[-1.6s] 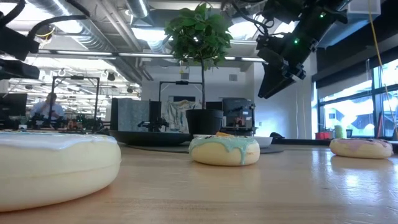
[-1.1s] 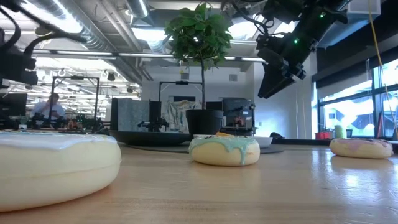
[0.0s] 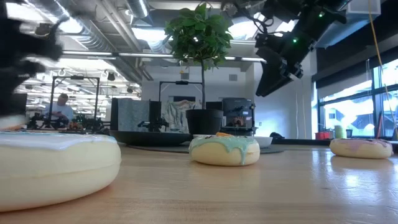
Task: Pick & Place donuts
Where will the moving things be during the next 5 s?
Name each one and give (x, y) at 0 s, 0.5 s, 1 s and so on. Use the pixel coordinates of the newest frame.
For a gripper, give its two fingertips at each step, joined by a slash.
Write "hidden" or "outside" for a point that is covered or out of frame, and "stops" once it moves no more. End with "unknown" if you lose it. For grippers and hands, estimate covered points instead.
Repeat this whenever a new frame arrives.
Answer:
chocolate-iced donut: (6, 122) (93, 69) (162, 26) (162, 22) (164, 21) (166, 20) (166, 20) (182, 39) (217, 82) (240, 110) (245, 123)
robot's left gripper: (10, 122)/(9, 122) (137, 32)/(137, 32) (158, 28)/(159, 27) (159, 25)/(159, 24) (161, 22)/(162, 22) (162, 21)/(163, 20) (161, 22)/(164, 20) (154, 19)/(161, 14) (155, 30)/(161, 24) (157, 33)/(162, 27) (157, 33)/(163, 27)
robot's right gripper: (256, 95)/(261, 95) (217, 49)/(220, 52) (179, 32)/(184, 34) (166, 22)/(171, 26) (167, 19)/(171, 23) (169, 21)/(170, 22) (169, 21)/(169, 22) (177, 30)/(177, 30) (232, 83)/(232, 83) (247, 110)/(247, 110) (250, 118)/(251, 118)

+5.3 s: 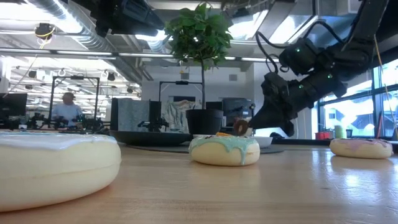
robot's right gripper: (247, 128)/(247, 128) (247, 133)/(248, 133) (246, 127)/(249, 131) (253, 131)/(256, 134) (253, 133)/(256, 136) (251, 131)/(254, 133) (258, 135)/(260, 136) (259, 136)/(261, 137) (258, 141)/(260, 142) (254, 138)/(256, 139) (258, 101)/(258, 104)

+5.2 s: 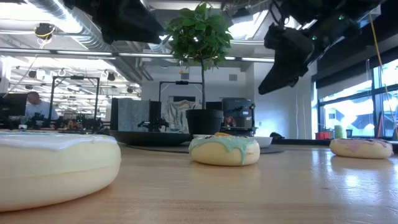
dark striped donut: hidden hidden hidden (25, 145) (25, 144) (66, 125) (134, 94) (147, 110) (154, 126) (154, 128) (153, 130)
robot's left gripper: (160, 41)/(164, 34) (134, 63)/(126, 52) (102, 82)/(86, 66) (59, 139)/(31, 130) (48, 152)/(18, 148) (24, 148)/(5, 142) (140, 91)/(140, 90) (144, 108)/(145, 108) (150, 123)/(152, 123) (147, 127)/(151, 127) (145, 127)/(152, 127)

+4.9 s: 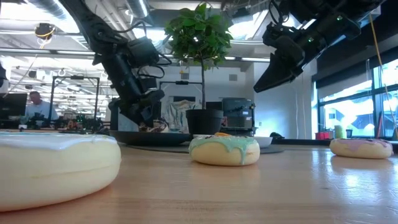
pale blue-iced donut: (30, 170) (30, 170) (30, 170) (30, 170) (30, 170) (33, 156) (35, 143) (28, 140) (76, 105) (132, 77) (136, 101)
robot's left gripper: (145, 127)/(151, 127) (143, 117)/(151, 116) (155, 87)/(156, 80) (115, 89)/(87, 73) (91, 131)/(44, 118) (89, 146)/(44, 136) (92, 147)/(57, 138) (77, 146)/(59, 142) (85, 97)/(84, 97) (132, 74)/(133, 74) (138, 109)/(138, 109)

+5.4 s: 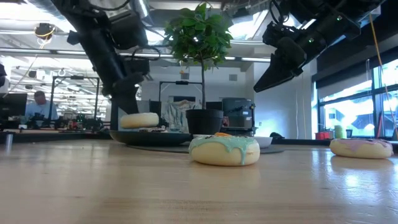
pale blue-iced donut: (139, 121) (136, 124) (137, 123) (134, 133) stops
green-iced donut: (225, 151) (225, 151) (225, 151) (225, 151) (225, 151) (225, 151) (225, 151) (224, 150) (223, 150) (224, 149) (215, 135)
robot's left gripper: (137, 118)/(137, 118) (134, 121)/(134, 121) (134, 120)/(134, 120) (132, 132)/(132, 132) (134, 130)/(135, 130) (148, 107)/(153, 106) (188, 90)/(187, 82) (216, 118)/(218, 114) (211, 143)/(213, 142) (212, 141)/(215, 141) (213, 122)/(213, 122)

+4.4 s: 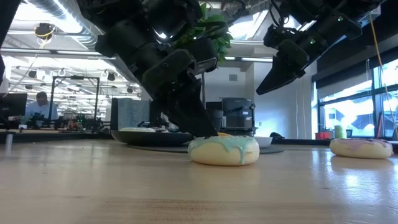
green-iced donut: (224, 151) (223, 145) (184, 96) (176, 116) (173, 132) stops
robot's left gripper: (212, 141)/(215, 140) (213, 133)/(214, 133) (178, 88)/(178, 88) (170, 111)/(170, 111) (167, 130)/(167, 130) (166, 131)/(168, 130) (163, 121)/(168, 119) (173, 91)/(176, 85) (175, 86)/(177, 80) (173, 85)/(176, 76) (171, 81)/(173, 72)
robot's right gripper: (257, 93)/(258, 94) (257, 93)/(258, 94) (258, 93)/(258, 94) (257, 92)/(257, 93) (257, 92)/(257, 93) (257, 92)/(257, 93) (256, 91)/(256, 92) (266, 62)/(261, 64) (356, 67)/(334, 75) outside outside

